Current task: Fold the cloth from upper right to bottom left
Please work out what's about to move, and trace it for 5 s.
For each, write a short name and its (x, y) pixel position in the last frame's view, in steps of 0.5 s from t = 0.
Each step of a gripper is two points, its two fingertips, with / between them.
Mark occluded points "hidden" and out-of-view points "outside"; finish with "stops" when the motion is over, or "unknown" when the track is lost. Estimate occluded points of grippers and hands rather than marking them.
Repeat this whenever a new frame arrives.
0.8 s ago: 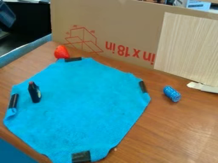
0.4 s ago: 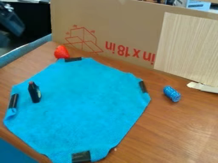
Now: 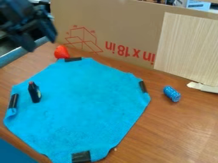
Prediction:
blue cloth with black tape tabs: (76, 108) (76, 108) (76, 108) (76, 108) (76, 108) (76, 108) (76, 108) (78, 108) (80, 107) (78, 106) (71, 110)
small dark bottle with red cap: (35, 92) (35, 92) (35, 92) (35, 92) (35, 92) (35, 92) (35, 92) (38, 92) (42, 92) stops
black robot gripper: (31, 51)/(53, 43) (67, 61)/(91, 56) (102, 71)/(128, 69) (123, 73)/(149, 74) (134, 74)/(159, 75) (131, 80)/(155, 80) (133, 88)/(153, 88) (137, 88)/(148, 88) (138, 78)/(143, 78) (126, 68)/(131, 68) (101, 68)/(106, 66)

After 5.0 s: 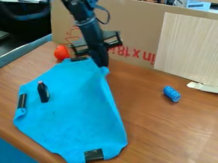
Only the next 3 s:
blue cloth with black tape tabs: (71, 110) (65, 107) (58, 104) (53, 104) (49, 107) (46, 109) (43, 111)
black robot gripper: (101, 68)/(106, 66) (75, 66)/(80, 64) (48, 64)/(53, 62) (31, 65)/(38, 61) (19, 68)/(30, 62) (7, 71)/(23, 62) (0, 73)/(18, 63)

